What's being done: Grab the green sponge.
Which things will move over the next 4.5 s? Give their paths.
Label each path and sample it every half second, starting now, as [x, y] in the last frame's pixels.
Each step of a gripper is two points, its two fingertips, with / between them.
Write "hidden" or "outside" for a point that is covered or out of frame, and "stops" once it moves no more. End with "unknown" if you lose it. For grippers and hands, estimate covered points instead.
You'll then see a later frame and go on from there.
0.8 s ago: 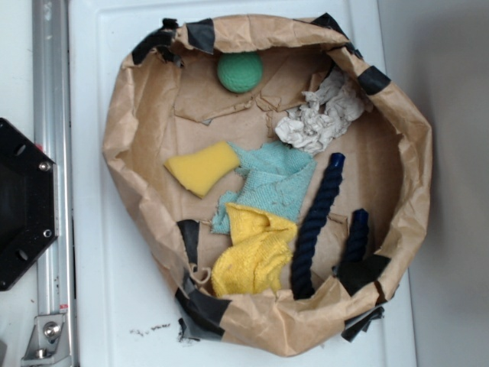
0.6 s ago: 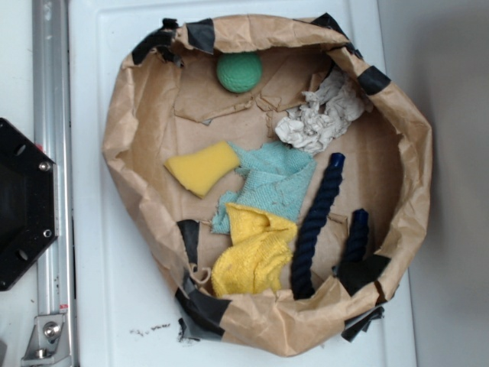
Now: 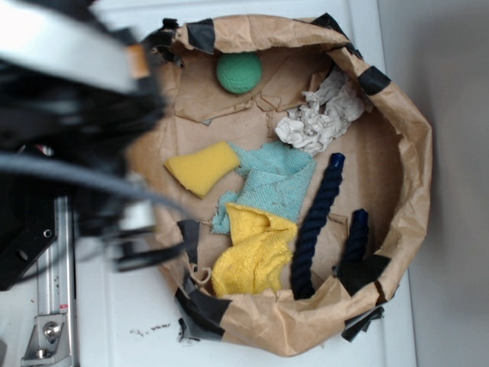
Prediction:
yellow sponge: [202, 167] [202, 167] hidden hidden [197, 181] [197, 182] [197, 183] [197, 184] [197, 185] [189, 192]
black robot gripper: [131, 213]/[126, 115] [240, 210]/[238, 120] [213, 218]/[214, 130] [194, 216]/[197, 140] [187, 215]/[183, 124] [199, 214]/[192, 120] [212, 213]/[203, 128] [217, 211]/[210, 138] [215, 202]/[211, 157] [208, 205]/[205, 173]

